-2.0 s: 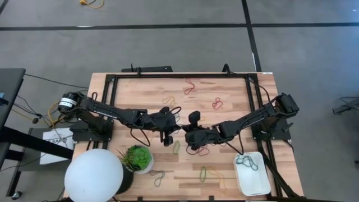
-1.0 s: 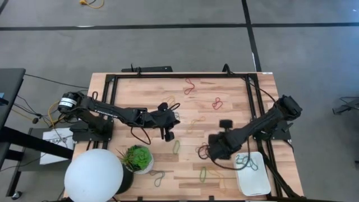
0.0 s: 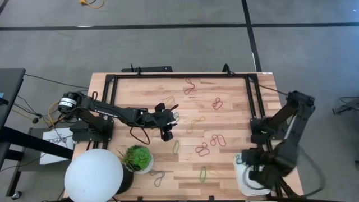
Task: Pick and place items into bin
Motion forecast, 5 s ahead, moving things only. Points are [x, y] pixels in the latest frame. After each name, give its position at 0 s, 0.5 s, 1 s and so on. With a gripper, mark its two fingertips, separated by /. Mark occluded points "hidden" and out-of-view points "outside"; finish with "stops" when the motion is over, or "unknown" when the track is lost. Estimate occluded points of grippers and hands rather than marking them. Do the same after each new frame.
blue rubber band: [175, 118] [175, 118] [175, 118] [175, 118] [175, 118] [175, 118] [175, 118] [175, 118] [176, 119] [181, 120] [182, 122]
robot's left gripper: [176, 120]/[177, 124] [176, 120]/[177, 124] [176, 120]/[177, 124] [176, 120]/[177, 124] [176, 120]/[177, 124] [174, 113]/[175, 116] [173, 103]/[174, 106] [176, 111]/[178, 114] [175, 114]/[176, 114] [183, 115]/[183, 115] [181, 118]/[181, 118]
robot's right gripper: [246, 155]/[246, 155] [256, 155]/[256, 154] [253, 162]/[254, 162] [250, 162]/[252, 159] [236, 161]/[237, 159] [222, 149]/[223, 147] [212, 126]/[213, 124] [211, 124]/[213, 122] [211, 124]/[212, 122] [207, 116]/[208, 114] [192, 123]/[192, 121]

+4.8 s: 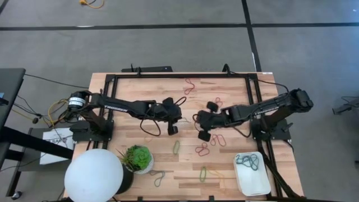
robot's left gripper: [181, 117]/[181, 117] [181, 118]/[181, 118] [181, 118]/[181, 118] [180, 118]/[180, 119] [176, 115]/[177, 119] [175, 115]/[176, 119] [176, 117]/[176, 120] [176, 132]/[176, 135] [165, 162]/[164, 166] [171, 165]/[169, 169] [169, 170]/[167, 173]
robot's right gripper: [196, 123]/[197, 121] [188, 120]/[189, 116] [180, 122]/[181, 117] [186, 121]/[186, 121] [211, 128]/[211, 128] [249, 163]/[249, 163] [255, 161]/[256, 159] [237, 165]/[238, 160] [219, 155]/[220, 150] [216, 153]/[217, 149] [212, 152]/[214, 147]

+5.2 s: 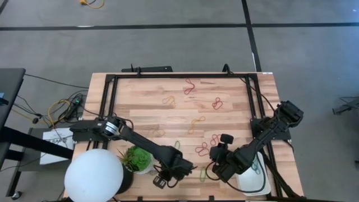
robot's left gripper: [168, 175]/[166, 178] [169, 171]/[167, 175] [164, 170]/[163, 173] [163, 170]/[161, 173] [157, 168]/[156, 171] [159, 169]/[159, 169] [182, 154]/[182, 154] [187, 148]/[187, 148] stops
robot's right gripper: [213, 152]/[214, 147] [212, 157]/[213, 152] [210, 158]/[211, 154] [210, 158]/[211, 154] [210, 158]/[211, 154] [210, 159]/[212, 154] [208, 149]/[209, 145] [199, 155]/[200, 149] [192, 156]/[194, 148] [191, 151]/[192, 147] [190, 149]/[191, 145]

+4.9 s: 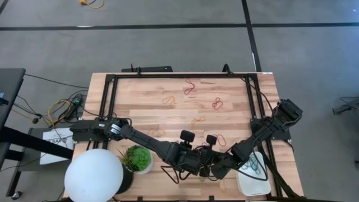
robot's left gripper: [189, 148]/[189, 148] [189, 148]/[189, 148] [191, 149]/[191, 149] [190, 148]/[190, 148] [191, 146]/[191, 146] [200, 154]/[200, 154] [202, 154]/[202, 154] [204, 155]/[204, 155] [199, 151]/[199, 155] [185, 136]/[185, 140] [183, 136]/[184, 140]
robot's right gripper: [190, 149]/[191, 146] [189, 146]/[191, 142] [189, 144]/[191, 140] [190, 148]/[191, 144] [199, 159]/[200, 155] [199, 157]/[201, 152] [197, 155]/[199, 150] [196, 153]/[197, 152] [199, 153]/[199, 153] [239, 153]/[239, 153] [261, 160]/[261, 160]

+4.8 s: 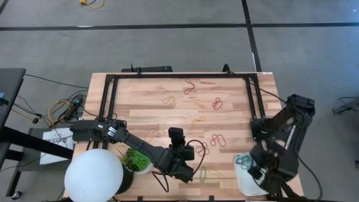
robot's left gripper: [183, 136]/[184, 140] [183, 136]/[184, 140] [183, 136]/[184, 140] [183, 136]/[184, 140] [183, 136]/[183, 140] [182, 136]/[182, 140] [181, 135]/[181, 139] [176, 126]/[177, 130] [156, 101]/[158, 106] [169, 104]/[170, 108] [173, 96]/[175, 99]
robot's right gripper: [258, 157]/[258, 157] [252, 149]/[252, 149] [236, 153]/[236, 153] [247, 165]/[247, 165] [253, 157]/[253, 156] [258, 157]/[260, 153] [259, 156]/[261, 153] [244, 159]/[246, 155] [227, 157]/[228, 153] [221, 138]/[222, 135] [206, 120]/[207, 117]

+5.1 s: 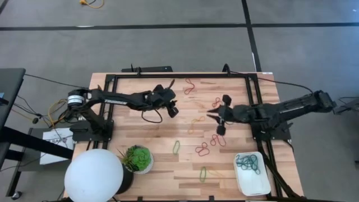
robot's left gripper: [175, 97]/[177, 100] [174, 98]/[176, 100] [174, 102]/[177, 104] [173, 105]/[175, 108] [182, 117]/[182, 117] [187, 122]/[187, 122] [187, 123]/[187, 123] [181, 118]/[181, 118] [187, 122]/[187, 122] stops
robot's right gripper: [207, 114]/[207, 111] [207, 113]/[208, 111] [204, 116]/[205, 114] [201, 115]/[202, 112] [199, 118]/[200, 115] [191, 126]/[192, 119] [183, 126]/[184, 119] [189, 119]/[189, 118] [194, 122]/[194, 120] [185, 125]/[187, 118] [189, 123]/[189, 123]

